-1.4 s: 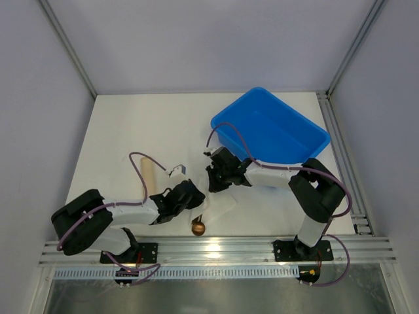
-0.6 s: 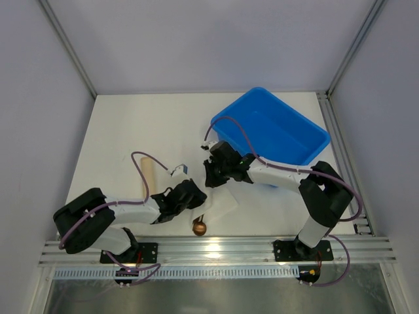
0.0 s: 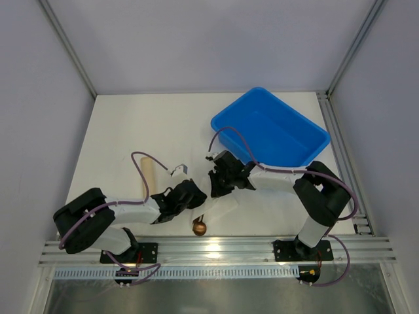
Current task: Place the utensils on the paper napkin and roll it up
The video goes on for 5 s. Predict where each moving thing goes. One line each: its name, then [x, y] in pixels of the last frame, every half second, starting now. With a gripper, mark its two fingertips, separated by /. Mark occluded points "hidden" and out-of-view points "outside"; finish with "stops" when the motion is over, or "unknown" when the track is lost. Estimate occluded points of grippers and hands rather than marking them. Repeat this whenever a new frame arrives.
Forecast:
robot's left gripper: [205, 195]/[206, 195] [204, 195]/[205, 194] [184, 182]/[190, 179] [194, 187]/[204, 185] [198, 181]/[205, 179] [200, 181]/[205, 180] [200, 181]/[203, 181] [198, 180]/[202, 179] [199, 180]/[201, 180] [200, 180]/[200, 180] [197, 185]/[200, 183]

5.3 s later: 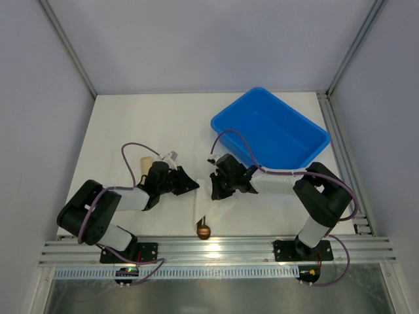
robot's left gripper: [196, 186]/[198, 185] [194, 189]/[198, 188] [196, 192]/[199, 190] [197, 192]/[197, 192] [194, 195]/[200, 193] [197, 203]/[201, 202] [195, 202]/[198, 200] [196, 203]/[196, 203] [193, 205]/[199, 202] [191, 209]/[195, 208] [194, 214]/[196, 213]

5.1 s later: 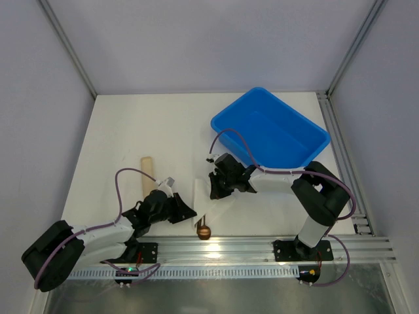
robot's left gripper: [194, 213]/[196, 213] [193, 213]/[196, 212] [194, 216]/[196, 215] [194, 218]/[197, 217] [195, 218]/[195, 218] [193, 220]/[196, 219] [190, 221]/[193, 220] [192, 221]/[193, 220] [184, 218]/[190, 216] [201, 204]/[202, 204] [211, 198]/[211, 198]

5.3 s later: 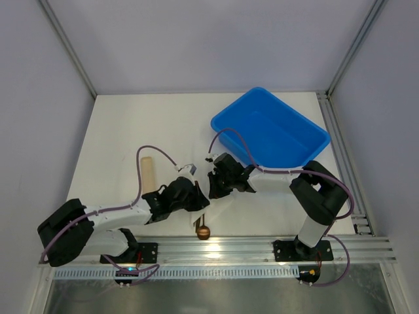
robot's left gripper: [209, 202]/[209, 202] [213, 213]/[213, 213] [211, 227]/[212, 228] [211, 228]/[211, 228] [206, 227]/[206, 227] [202, 225]/[202, 225] [197, 203]/[199, 204] [202, 196]/[204, 197] [201, 191]/[202, 191] [203, 190]/[204, 190] [205, 189]/[205, 189]

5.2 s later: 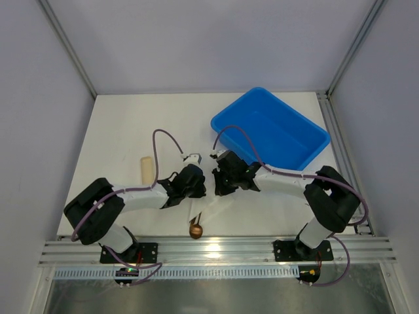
robot's left gripper: [205, 189]/[205, 189] [205, 190]/[205, 190] [205, 190]/[206, 190] [206, 190]/[206, 190] [207, 191]/[208, 191] [210, 210]/[210, 210] [208, 215]/[208, 215] [199, 223]/[199, 223] [197, 232]/[197, 232] stops
robot's right gripper: [216, 193]/[216, 193] [221, 191]/[221, 191] [214, 197]/[214, 197] [211, 197]/[211, 197] [211, 196]/[211, 196] [211, 193]/[211, 193] stops

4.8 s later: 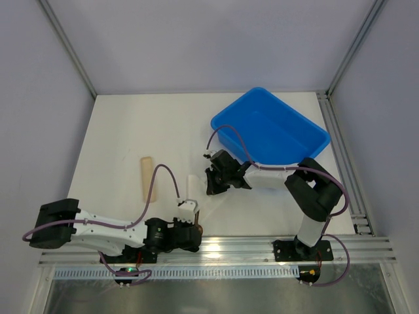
robot's left gripper: [195, 235]/[196, 236] [193, 230]/[194, 231] [190, 228]/[191, 228] [188, 224]/[189, 224] [187, 198]/[189, 198] [199, 194]/[201, 194] [201, 192]/[203, 192] [200, 194]/[201, 194] stops
robot's right gripper: [208, 193]/[208, 193] [208, 194]/[208, 194] [208, 193]/[208, 193] [208, 193]/[208, 193] [208, 193]/[208, 193] [208, 193]/[208, 193] [208, 193]/[208, 193] [209, 193]/[209, 193] [219, 182]/[220, 181] [228, 191]/[235, 189] [225, 195]/[232, 193]

